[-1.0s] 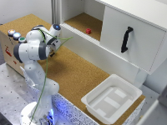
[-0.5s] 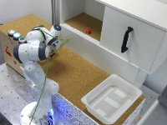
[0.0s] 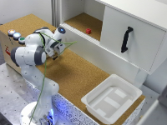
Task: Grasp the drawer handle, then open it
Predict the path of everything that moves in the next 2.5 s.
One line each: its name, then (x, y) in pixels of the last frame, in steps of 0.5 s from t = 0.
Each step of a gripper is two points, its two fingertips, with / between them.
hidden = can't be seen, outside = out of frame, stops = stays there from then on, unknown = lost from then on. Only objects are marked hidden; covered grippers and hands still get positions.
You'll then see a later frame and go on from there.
wooden drawer with black handle: (40, 50) (44, 53) (47, 55) (50, 57) stops
gripper: (55, 50)/(53, 48) (59, 53)/(58, 51) (63, 56)/(62, 54) (67, 58)/(65, 56) (70, 62)/(65, 55) (71, 57)/(64, 53)

